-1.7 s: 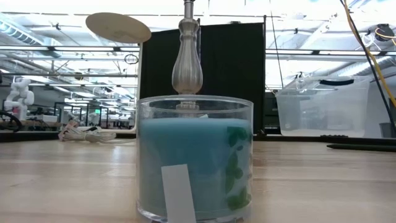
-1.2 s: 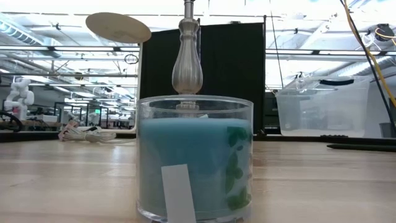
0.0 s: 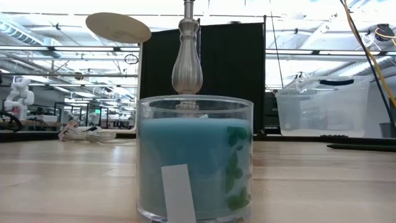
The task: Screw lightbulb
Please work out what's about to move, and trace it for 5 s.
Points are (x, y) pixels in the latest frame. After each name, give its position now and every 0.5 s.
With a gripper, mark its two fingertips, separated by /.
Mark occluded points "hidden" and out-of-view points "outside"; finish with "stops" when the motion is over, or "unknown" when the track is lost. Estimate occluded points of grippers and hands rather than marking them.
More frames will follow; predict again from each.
bundled white power cord with pink tag: (88, 133) (88, 133) (88, 133) (101, 133) (119, 132) (119, 132) (119, 132) (123, 132) (128, 132) (132, 132) (136, 132)

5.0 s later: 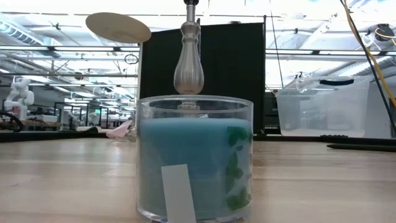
bundled white power cord with pink tag: (136, 132) (152, 133) hidden hidden hidden hidden hidden hidden hidden hidden hidden

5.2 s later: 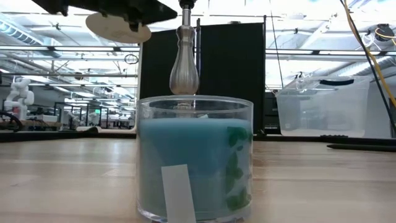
left gripper: (170, 7)/(176, 14) (186, 15)/(184, 23) (189, 17)/(186, 23) (192, 18)/(188, 22) (195, 18)/(192, 21) (195, 19)/(192, 21) (195, 19)/(192, 22) (195, 19)/(192, 22) stops

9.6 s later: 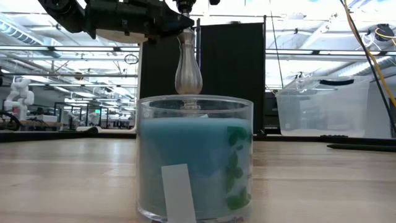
left gripper: (194, 22)/(191, 24) (195, 16)/(192, 19) (194, 15)/(192, 18) (194, 16)/(192, 19) (194, 18)/(192, 20) (194, 18)/(192, 21) (194, 18)/(191, 20) (195, 17)/(192, 19) (196, 14)/(193, 17) (195, 13)/(193, 16) (194, 16)/(192, 18)

